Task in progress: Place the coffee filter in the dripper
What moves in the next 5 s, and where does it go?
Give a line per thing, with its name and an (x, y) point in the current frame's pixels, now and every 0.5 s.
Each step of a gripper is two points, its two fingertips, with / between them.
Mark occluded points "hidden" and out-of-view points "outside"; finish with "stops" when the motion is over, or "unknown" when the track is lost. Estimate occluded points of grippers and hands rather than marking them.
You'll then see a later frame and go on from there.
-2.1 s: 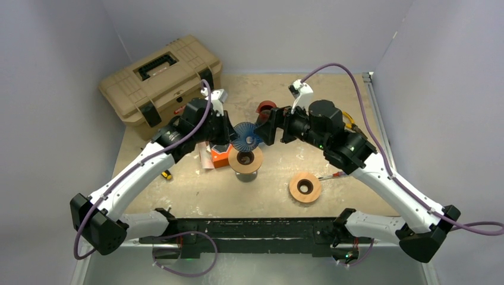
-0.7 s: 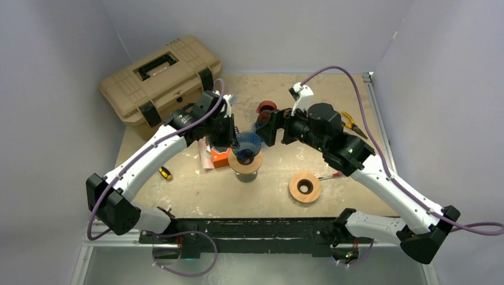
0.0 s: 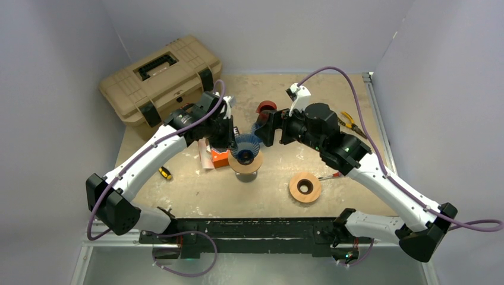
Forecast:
robot's left gripper: (236, 148)/(237, 148) (237, 148)/(237, 148) (236, 149)/(237, 149) (235, 148)/(242, 148) (232, 140)/(245, 141) (231, 145)/(241, 145) (228, 146)/(237, 146) (227, 146)/(235, 146) (225, 145)/(237, 146) (219, 134)/(235, 134) (203, 134)/(225, 132)
robot's right gripper: (256, 131)/(277, 124) (256, 132)/(277, 125) (256, 132)/(276, 126) (256, 134)/(276, 127) (252, 138)/(269, 134) (255, 145)/(266, 143) (254, 148)/(263, 146) (253, 148)/(261, 146) (253, 148)/(262, 146) (257, 142)/(269, 139) (258, 140)/(271, 137)

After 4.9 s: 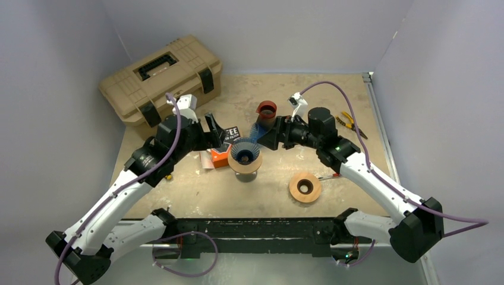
robot's left gripper: (205, 134)/(226, 132) (200, 140)/(223, 135) (199, 143)/(221, 137) (205, 151)/(224, 144) (207, 154)/(221, 144) (207, 150)/(216, 143) (206, 149)/(211, 144) (204, 151)/(209, 147) (205, 151)/(209, 147) (206, 149)/(210, 146) (208, 146)/(209, 146)

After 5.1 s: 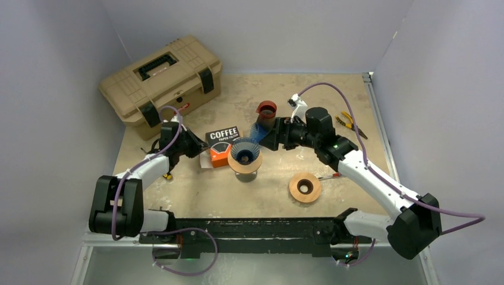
white paper coffee filter: (206, 156) (206, 154) (206, 151) (205, 147) (205, 140) (207, 127) (210, 112) (210, 105) (213, 105) (227, 106) (235, 106)
robot's left gripper: (208, 146)/(209, 145) (205, 148)/(206, 148) (202, 146)/(203, 146) (200, 142)/(201, 141) (199, 129)/(200, 129) (201, 121)/(202, 121) (203, 111)/(203, 111) (202, 101)/(202, 101) (201, 101)/(201, 100) (225, 103)/(225, 103) (226, 99)/(226, 99)
robot's right gripper: (260, 142)/(274, 139) (260, 142)/(274, 139) (260, 141)/(274, 139) (260, 141)/(274, 139) (260, 141)/(274, 138) (261, 139)/(275, 136) (262, 136)/(276, 132) (263, 132)/(278, 124) (251, 125)/(269, 115) (239, 132)/(258, 119) (236, 130)/(256, 117)

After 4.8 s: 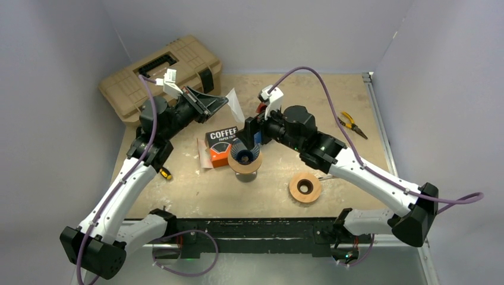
white paper coffee filter: (235, 106) (234, 106) (233, 105) (237, 102) (237, 105) (235, 107) (237, 108) (240, 112) (241, 110) (242, 105) (256, 100)
robot's left gripper: (226, 99)/(227, 98) (226, 99)/(226, 99) (226, 100)/(226, 99) (226, 100)/(226, 100) (226, 100)/(226, 100) (227, 100)/(227, 100) (228, 97)/(228, 97) (229, 100)/(229, 99) (227, 104)/(230, 95) (222, 107)/(231, 97) (214, 109)/(227, 100)
robot's right gripper: (236, 132)/(255, 118) (235, 125)/(256, 113) (237, 123)/(256, 112) (240, 113)/(257, 104) (242, 108)/(257, 100) (240, 111)/(253, 101) (237, 116)/(247, 107) (241, 108)/(247, 103) (244, 107)/(244, 107) (241, 104)/(241, 104) (258, 99)/(258, 99)

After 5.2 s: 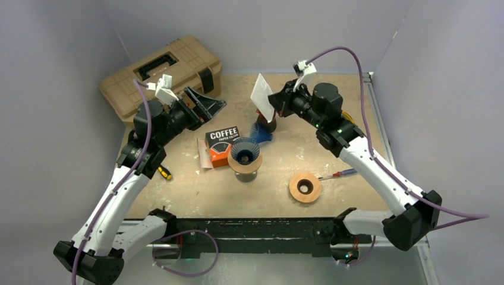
white paper coffee filter: (263, 98) (263, 113) (260, 125) (256, 140) (257, 142) (257, 141) stops
robot's left gripper: (211, 111)/(225, 102) (212, 121)/(227, 112) (221, 127)/(237, 119) (232, 122)/(255, 121) (231, 126)/(254, 126) (233, 125)/(257, 124) (238, 130)/(261, 129) (235, 130)/(254, 129) (235, 132)/(245, 131) (235, 131)/(251, 130) (240, 133)/(260, 133)
robot's right gripper: (267, 97)/(267, 97) (270, 111)/(270, 111) (266, 121)/(266, 121) (259, 137)/(259, 137) (260, 137)/(260, 137) (259, 134)/(259, 134) (257, 135)/(257, 135) stops

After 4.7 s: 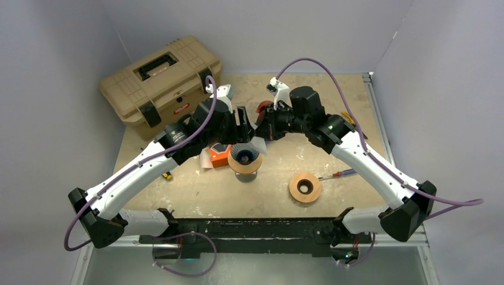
robot's left gripper: (238, 133)/(255, 133) (239, 134)/(255, 134) (240, 137)/(242, 137) (244, 137)/(245, 137) (243, 136)/(244, 136) (235, 137)/(235, 137) (237, 138)/(238, 138) (231, 139)/(241, 140) (227, 142)/(241, 143) (227, 144)/(240, 145) (223, 148)/(235, 150)
robot's right gripper: (254, 133)/(254, 133) (253, 134)/(253, 134) (254, 135)/(255, 135) (252, 134)/(261, 131) (254, 134)/(265, 129) (257, 134)/(268, 129) (252, 137)/(262, 131) (251, 137)/(258, 133) (246, 140)/(257, 134) (245, 143)/(256, 137) (248, 144)/(257, 139)

